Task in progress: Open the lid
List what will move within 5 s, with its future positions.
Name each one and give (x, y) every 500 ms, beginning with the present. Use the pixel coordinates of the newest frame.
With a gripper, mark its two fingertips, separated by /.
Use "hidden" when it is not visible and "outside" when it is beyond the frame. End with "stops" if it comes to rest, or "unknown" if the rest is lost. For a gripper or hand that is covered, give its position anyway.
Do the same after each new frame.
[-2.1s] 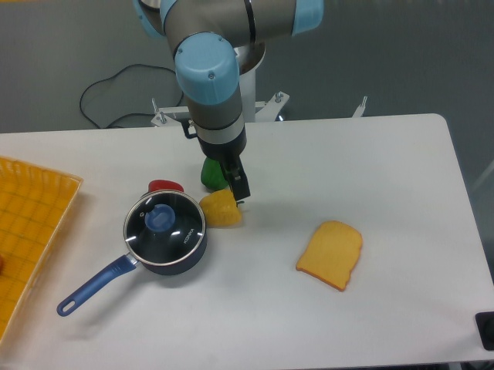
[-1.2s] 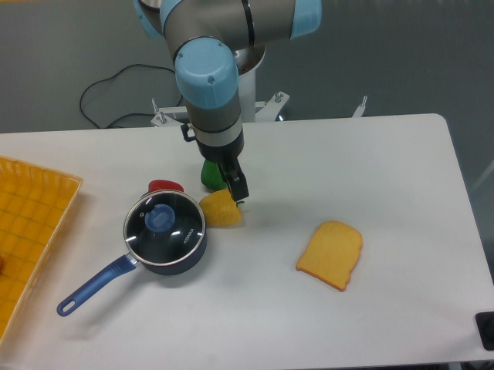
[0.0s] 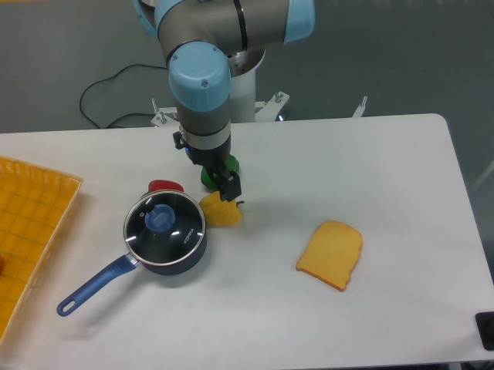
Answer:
gripper: (225, 196)/(199, 163) (202, 200)/(168, 172) (188, 211)/(146, 192) (185, 216)/(147, 194) (179, 227)/(146, 200) stops

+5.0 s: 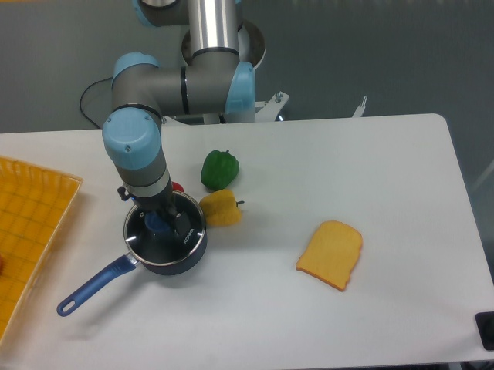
glass lid with blue knob: (164, 227) (164, 227) (164, 227) (164, 227) (164, 228) (164, 228) (164, 228) (165, 229) (169, 227) (172, 223) (179, 224)
gripper: (177, 229)/(147, 203) (176, 232)/(146, 206) (176, 232)/(146, 206) (176, 233)/(146, 207) (176, 233)/(147, 207) (174, 232)/(149, 209) (171, 231)/(151, 213) (169, 230)/(153, 216) (171, 228)/(155, 215) (176, 223)/(160, 208) (184, 224)/(169, 209)

